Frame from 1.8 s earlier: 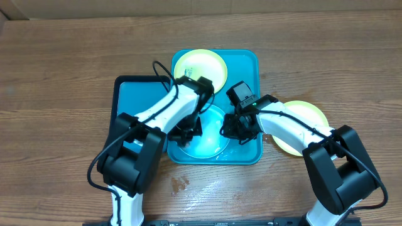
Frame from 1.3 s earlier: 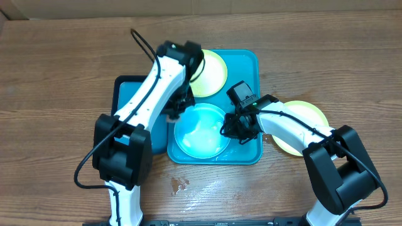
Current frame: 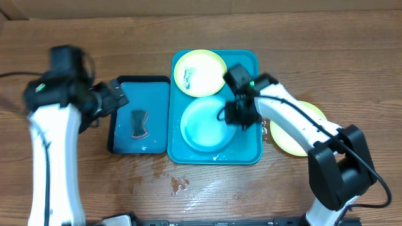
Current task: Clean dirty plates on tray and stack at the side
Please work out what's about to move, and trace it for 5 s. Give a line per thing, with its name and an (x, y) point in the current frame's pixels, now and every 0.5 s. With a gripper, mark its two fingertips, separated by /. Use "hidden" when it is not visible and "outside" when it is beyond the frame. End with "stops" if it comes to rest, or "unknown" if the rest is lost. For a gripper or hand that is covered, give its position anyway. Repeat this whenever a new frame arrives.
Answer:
light blue plate: (208, 124) (146, 87) (136, 90) (145, 84) (142, 86) (141, 87) (185, 65) (248, 65) (294, 116) (298, 123) (300, 127)
robot's left gripper: (92, 120)/(121, 100) (78, 133)/(109, 111) (74, 143)/(107, 120) (70, 145)/(104, 122) (70, 141)/(103, 118) (73, 140)/(106, 117) (75, 138)/(107, 115) (79, 139)/(110, 116) (81, 138)/(113, 117) (81, 137)/(112, 116) (80, 135)/(112, 113)
robot's right gripper: (235, 118)/(235, 118) (181, 78)/(181, 78) (173, 86)/(173, 86) (177, 85)/(177, 85) (174, 89)/(174, 89) (172, 90)/(172, 90) (202, 75)/(202, 75) (309, 70)/(309, 70) (316, 135)/(316, 135) (316, 142)/(326, 154) (282, 82)/(292, 85)

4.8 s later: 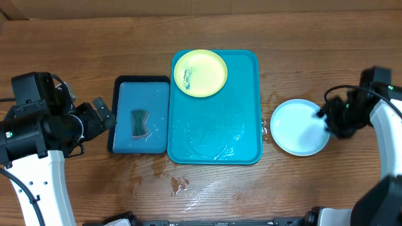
yellow plate: (200, 73) (200, 73) (200, 74) (203, 83) (215, 102) (208, 120) stops
dark green sponge: (139, 124) (139, 124) (139, 124) (139, 124) (139, 124) (139, 124) hidden hidden (139, 127) (139, 130) (134, 114)
robot's left gripper: (81, 137)/(112, 115) (83, 132)/(114, 111) (85, 133)/(115, 112) (85, 133)/(115, 112) (89, 131)/(118, 110) (97, 130)/(128, 115) (106, 135)/(134, 122) (127, 134)/(151, 128) (136, 137)/(137, 137) (130, 123)/(145, 118) (139, 132)/(139, 132)
robot's right gripper: (310, 111)/(321, 122) (225, 85)/(238, 84) (216, 66)/(234, 64) (229, 78)/(229, 78) (248, 95)/(248, 95) (237, 120)/(237, 120) (243, 109)/(256, 111) (241, 110)/(261, 110) (242, 115)/(262, 115) (242, 115)/(262, 115) (249, 108)/(265, 111)

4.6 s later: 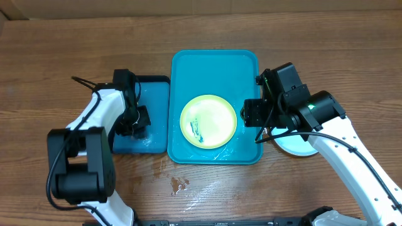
dark green sponge: (139, 130) (133, 110) (139, 98) (179, 100) (206, 109) (214, 117) (214, 121) (204, 118) (193, 115) (200, 116) (220, 120)
robot's left gripper: (138, 131)/(141, 130) (137, 122)/(138, 122) (129, 91)/(130, 90) (179, 91)/(179, 91) (201, 116)/(201, 115) (194, 119)/(194, 119) (221, 131)/(221, 131) (188, 136)/(189, 136) (177, 120)/(177, 120) (204, 107)/(204, 107) (224, 121)/(225, 121)
robot's right gripper: (242, 115)/(262, 115) (245, 104)/(262, 107) (234, 120)/(242, 120) (234, 121)/(234, 121) (234, 121)/(234, 121) (235, 122)/(235, 122) (235, 122)/(236, 122) (232, 124)/(232, 124) (230, 124)/(231, 124) (235, 122)/(235, 122) (235, 122)/(235, 122)

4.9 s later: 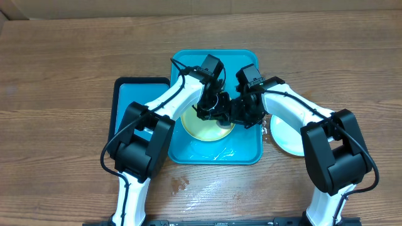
yellow plate: (208, 115) (207, 115) (206, 115) (206, 116) (207, 117) (206, 105) (151, 88) (130, 90) (121, 95) (122, 95) (127, 91)
dark green sponge: (224, 121) (203, 116) (182, 112) (157, 110) (152, 123) (157, 127) (158, 126) hidden hidden hidden hidden
robot's left gripper: (226, 118)/(226, 118) (199, 131)/(199, 131) (178, 117)/(179, 117) (142, 103)/(142, 102) (148, 127)/(156, 124) (112, 113)/(137, 100) (66, 121)/(104, 100) (66, 136)/(105, 115) stops
robot's right gripper: (235, 122)/(235, 122) (234, 121)/(234, 121) (234, 122)/(234, 122) (234, 122)/(234, 122) (234, 122)/(234, 122) (240, 113)/(240, 113) (182, 76)/(182, 75) (169, 83)/(169, 83) (160, 87)/(161, 87) (161, 88)/(161, 88) (164, 85)/(164, 85)

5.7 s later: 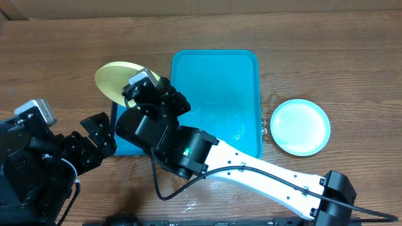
yellow plate: (129, 86) (129, 85) (148, 80) (236, 51) (290, 86) (300, 127) stops
robot's right gripper: (165, 80)/(165, 80) (163, 79)/(163, 79) (173, 83)/(174, 83) (241, 52)/(241, 52) (332, 121)/(332, 121) (317, 139)/(327, 150) (271, 121)/(299, 120) (278, 122)/(310, 116) (289, 133)/(323, 126) (278, 134)/(308, 127) (279, 132)/(309, 125)

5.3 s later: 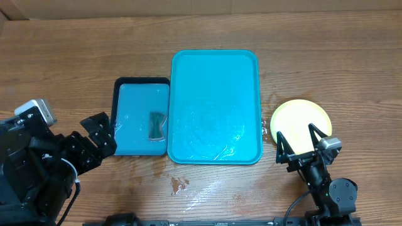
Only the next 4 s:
robot's left gripper: (67, 137)/(105, 116) (63, 127)/(102, 107) (93, 128)/(126, 121) (109, 130)/(138, 126) (113, 135)/(141, 130) stops

